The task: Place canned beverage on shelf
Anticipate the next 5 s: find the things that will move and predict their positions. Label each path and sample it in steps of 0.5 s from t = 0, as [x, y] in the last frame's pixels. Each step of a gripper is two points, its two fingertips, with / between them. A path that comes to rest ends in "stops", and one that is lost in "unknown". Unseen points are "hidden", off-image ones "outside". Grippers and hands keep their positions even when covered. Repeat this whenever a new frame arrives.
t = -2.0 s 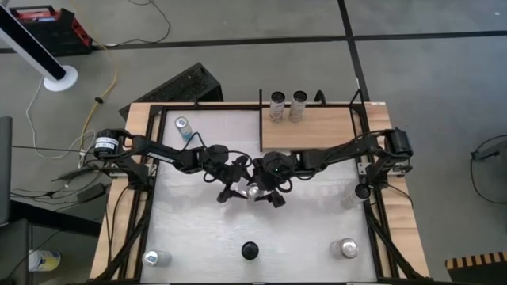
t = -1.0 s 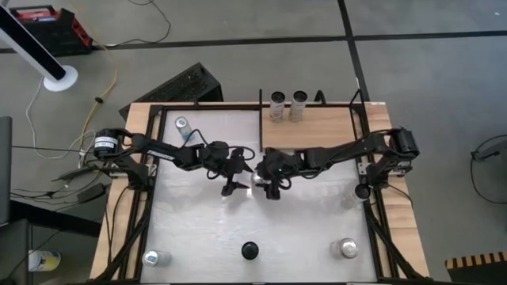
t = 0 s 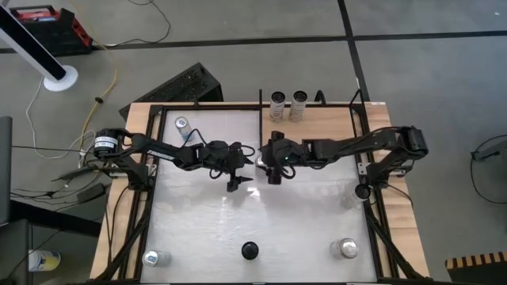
robot's left gripper: [254, 164]/[253, 178] [254, 164]/[253, 178] [254, 164]/[253, 178] [254, 164]/[253, 178] [255, 157]/[258, 171] [258, 153]/[263, 166] [259, 150]/[265, 163] [259, 154]/[263, 168] [257, 154]/[261, 167] [258, 160]/[259, 163] [258, 157]/[258, 157]
robot's right gripper: [258, 166]/[259, 150] [260, 164]/[259, 149] [262, 167]/[260, 152] [261, 166]/[261, 152] [257, 161]/[263, 148] [255, 159]/[262, 146] [255, 157]/[261, 144] [273, 157]/[278, 144] [273, 152]/[273, 151] [273, 159]/[273, 158] [273, 174]/[273, 173]

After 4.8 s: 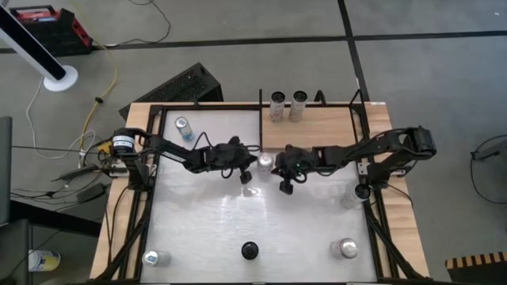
robot's right gripper: [271, 172]/[271, 172] [272, 172]/[272, 171] [268, 163]/[268, 160] [265, 159]/[266, 153] [265, 165]/[267, 148] [265, 166]/[267, 148] [265, 163]/[268, 146] [261, 165]/[264, 148] [262, 160]/[266, 143] [261, 168]/[265, 151] [263, 165]/[266, 148]

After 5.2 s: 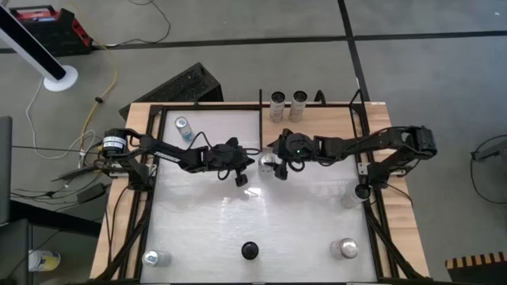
silver soda can with red lettering: [265, 164] [267, 163] [268, 163] [281, 156] [301, 145] [314, 132] [315, 128] stops
robot's right gripper: [263, 164]/[267, 147] [263, 166]/[266, 149] [262, 168]/[265, 152] [272, 163]/[274, 148] [297, 147]/[300, 132] [309, 132]/[315, 118] [312, 127]/[320, 113] [312, 123]/[320, 109] [310, 146]/[314, 134] [312, 140]/[312, 140] [312, 134]/[312, 134]

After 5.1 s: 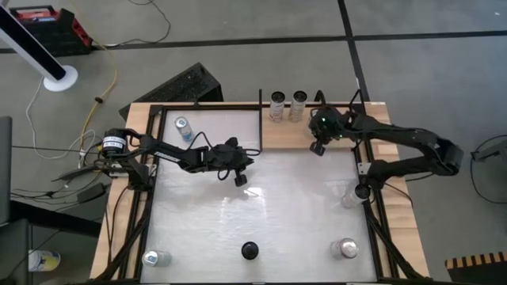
silver soda can with red lettering: [315, 125] [317, 119] [318, 115] [319, 112] [319, 110] stops
robot's left gripper: [254, 160]/[255, 161] [254, 161]/[254, 161] [254, 160]/[254, 161] [254, 160]/[254, 161] [254, 160]/[254, 161] [254, 161]/[254, 162] [238, 160]/[238, 161] [202, 128]/[203, 130] [191, 115]/[200, 123] [183, 112]/[196, 122] [178, 116]/[191, 126]
robot's right gripper: [312, 134]/[313, 133] [314, 125]/[315, 125] [317, 120]/[317, 120] [318, 116]/[318, 116] [319, 115]/[320, 115] [314, 120]/[314, 120] [298, 142]/[298, 142] [288, 167]/[288, 166] [288, 176]/[288, 176] stops

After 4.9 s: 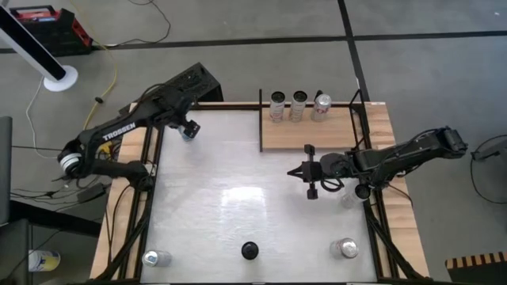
slim blue and silver can: [185, 129] [185, 129] [189, 132] [213, 156] [229, 169] [232, 168] [233, 167] [233, 166] [233, 166] [233, 165] [235, 160]
robot's left gripper: [178, 116]/[192, 126] [180, 119]/[193, 129] [187, 127]/[195, 133] [215, 152]/[220, 161] [229, 158]/[231, 170] [228, 156]/[231, 169] [229, 156]/[232, 169] [229, 156]/[232, 169] [229, 155]/[232, 169] [229, 155]/[232, 169] [227, 145]/[231, 164]
robot's right gripper: [287, 174]/[287, 173] [287, 174]/[287, 173] [287, 170]/[287, 169] [278, 163]/[278, 163] [258, 176]/[257, 168] [239, 181]/[237, 161] [227, 174]/[226, 155] [229, 175]/[229, 157] [229, 172]/[229, 159] [229, 171]/[229, 158] [236, 166]/[235, 154]

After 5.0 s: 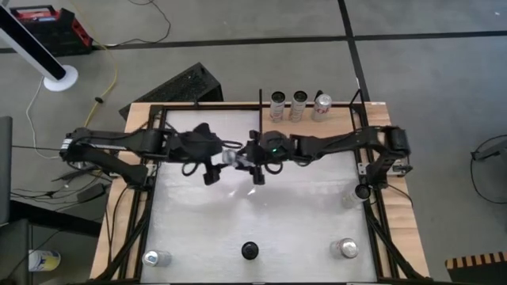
slim blue and silver can: [235, 160] [284, 136] [309, 125] [307, 126] [304, 126] [306, 128] [309, 131] stops
robot's left gripper: [227, 145]/[231, 164] [207, 133]/[215, 150] [212, 136]/[220, 152] [213, 137]/[220, 154] [213, 137]/[220, 154] [213, 137]/[219, 154] [212, 137]/[219, 154] [213, 135]/[221, 152] [215, 143]/[223, 157] stops
robot's right gripper: [236, 166]/[235, 154] [280, 145]/[282, 132] [302, 128]/[309, 120] [298, 128]/[305, 121] [297, 130]/[304, 121] [296, 131]/[305, 121] [298, 127]/[308, 117] [301, 118]/[311, 107] [304, 120]/[317, 112] stops

